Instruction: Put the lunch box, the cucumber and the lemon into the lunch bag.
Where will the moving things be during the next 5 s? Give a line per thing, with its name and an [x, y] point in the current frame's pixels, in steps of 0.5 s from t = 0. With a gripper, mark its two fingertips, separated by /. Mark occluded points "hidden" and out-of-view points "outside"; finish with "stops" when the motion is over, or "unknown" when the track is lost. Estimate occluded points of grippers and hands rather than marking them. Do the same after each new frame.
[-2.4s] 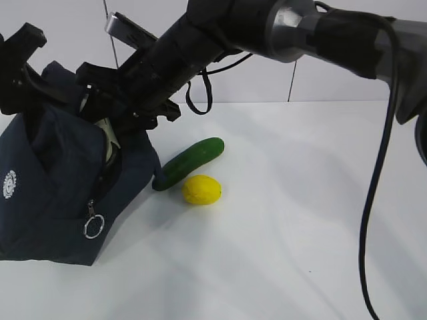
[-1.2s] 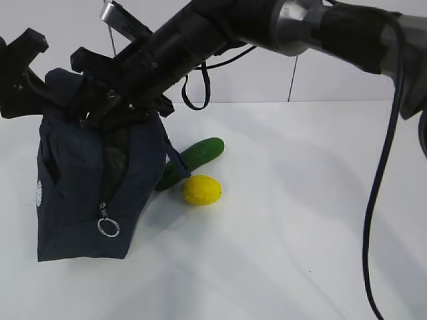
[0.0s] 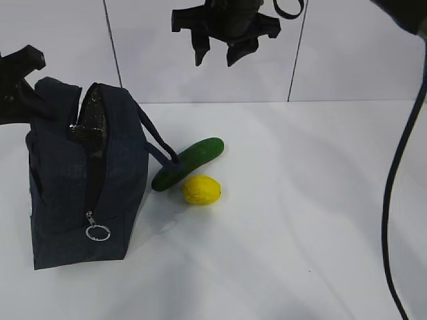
green cucumber: [188, 163] [188, 163] [188, 164] [189, 169] [186, 162] [195, 116] [166, 86] [131, 58] [106, 43] [96, 41] [91, 35]
robot's right gripper: [205, 60]/[232, 61] [197, 101]/[228, 112] [194, 138]/[222, 151] [192, 156]/[219, 169] [191, 148]/[209, 157] [200, 100]/[219, 108] [177, 72]/[197, 76] [139, 25]/[162, 35] [99, 12]/[122, 27] [92, 10]/[115, 24] [85, 5]/[108, 22]

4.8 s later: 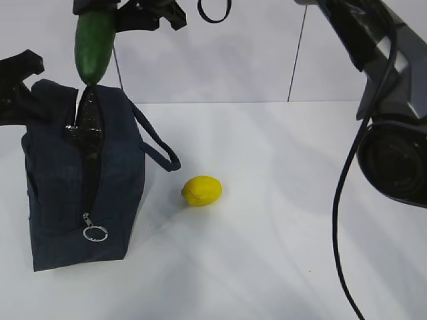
navy lunch bag: [83, 175] [83, 175] [83, 175] [84, 170] [83, 163] stops
green cucumber: [95, 41] [86, 27] [106, 24] [98, 47] [78, 88] [85, 107] [88, 109] [89, 110] hidden hidden hidden
robot's left gripper: [50, 116]/[50, 116] [50, 116]/[50, 116] [50, 116]/[50, 116] [46, 103]/[46, 103] stops
robot's right gripper: [91, 9]/[114, 24] outside/[105, 8] outside [99, 28]/[122, 38] [68, 63]/[92, 68] [78, 90]/[100, 92] [80, 90]/[103, 92] [76, 90]/[104, 93] [72, 89]/[106, 93] [84, 59]/[114, 69] [120, 59]/[148, 62]

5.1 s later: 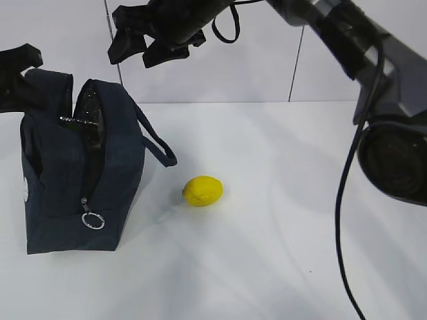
yellow lemon: [202, 191] [202, 191] [202, 191] [202, 191] [202, 191] [202, 191] [202, 190] [201, 190] [200, 190] [200, 189] [214, 170]
robot's left gripper: [43, 101]/[43, 101] [44, 102]/[44, 102] [46, 109]/[46, 109] [47, 111]/[47, 111] stops
robot's right gripper: [122, 56]/[150, 60] [176, 79]/[206, 76] [224, 149]/[251, 139] [217, 146]/[247, 140] [207, 155]/[244, 165] [185, 157]/[216, 176] [186, 177]/[218, 193] [186, 176]/[216, 193] [189, 177]/[219, 192] [192, 178]/[215, 190] [195, 179]/[220, 186]

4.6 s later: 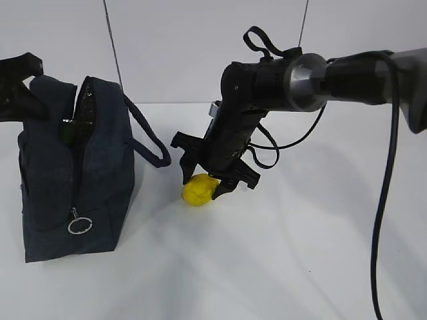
navy lunch bag: [77, 168] [77, 168] [79, 167] [82, 166] [86, 165] [88, 165] [90, 165] [91, 165] [91, 165] [91, 165] [99, 157]
pale green lunch box: hidden hidden hidden hidden hidden hidden hidden hidden [101, 170] [102, 170] [108, 162]
yellow lemon: [200, 189] [216, 167] [203, 142] [165, 114] [132, 94] [119, 121] [107, 148] [100, 167] [100, 170] [100, 170] hidden
robot's left gripper: [47, 112]/[47, 112] [47, 112]/[47, 112] [47, 112]/[47, 112] [52, 110]/[52, 110] [60, 105]/[60, 105] [65, 103]/[65, 103] [66, 104]/[66, 104] stops
robot's right gripper: [193, 178]/[215, 190] [197, 176]/[223, 183] [197, 119]/[224, 121] [142, 84]/[170, 93] [121, 79]/[150, 91] [89, 109]/[123, 119] [84, 98]/[122, 109] [108, 63]/[140, 75] [143, 78]/[172, 82] [142, 100]/[164, 106] [142, 98]/[142, 98]

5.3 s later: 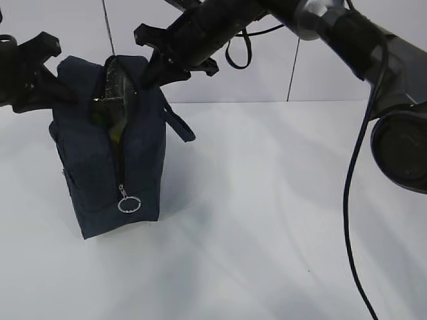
navy lunch bag: [111, 144] [150, 140] [163, 130] [166, 130] [182, 144] [208, 142] [230, 140] [245, 142] [245, 149] [250, 150] [250, 150]
pale green lunch box: [117, 148] hidden hidden hidden [190, 153] [214, 147] [235, 145] [249, 146] [251, 152] [259, 155] hidden
yellow lemon: [115, 143] hidden hidden hidden [186, 158] [210, 149] [222, 146] hidden hidden hidden hidden
robot's left gripper: [76, 97]/[76, 97] [124, 101]/[124, 101] [139, 88]/[139, 88] [138, 86]/[138, 86] [143, 86]/[143, 86] [170, 99]/[170, 99] [191, 96]/[191, 96] [207, 98]/[207, 98] [206, 97]/[206, 96] [192, 101]/[212, 85] [188, 92]/[212, 79]
robot's right gripper: [152, 81]/[153, 82] [176, 77]/[177, 77] [185, 71]/[185, 71] [195, 69]/[195, 69] [225, 95]/[226, 95] [248, 85]/[248, 85] [270, 75]/[270, 75] [278, 87]/[279, 87] [281, 89]/[282, 89] [271, 92]/[294, 85] [287, 37]/[315, 31]

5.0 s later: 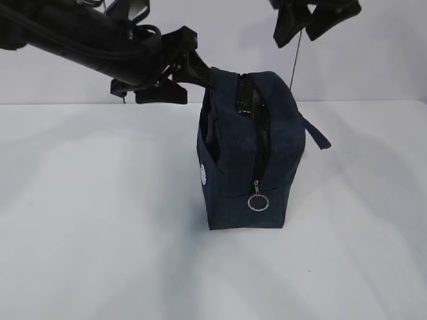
robot's left gripper: [189, 94]/[213, 81] [167, 105]/[195, 92] [164, 116]/[191, 104] [164, 116]/[190, 105] [145, 109]/[170, 95] [138, 106]/[164, 91] [139, 106]/[164, 91] [139, 106]/[164, 90] [140, 103]/[164, 88] [140, 99]/[164, 84] [138, 100]/[163, 85]
robot's right gripper: [284, 40]/[312, 34] [333, 56]/[366, 49] [383, 195]/[416, 183] [373, 182]/[406, 172] [342, 162]/[374, 155] [287, 143]/[318, 136] [306, 184]/[337, 175] [302, 207]/[332, 194] [277, 236]/[304, 220] [268, 235]/[294, 220] [255, 208]/[281, 196]

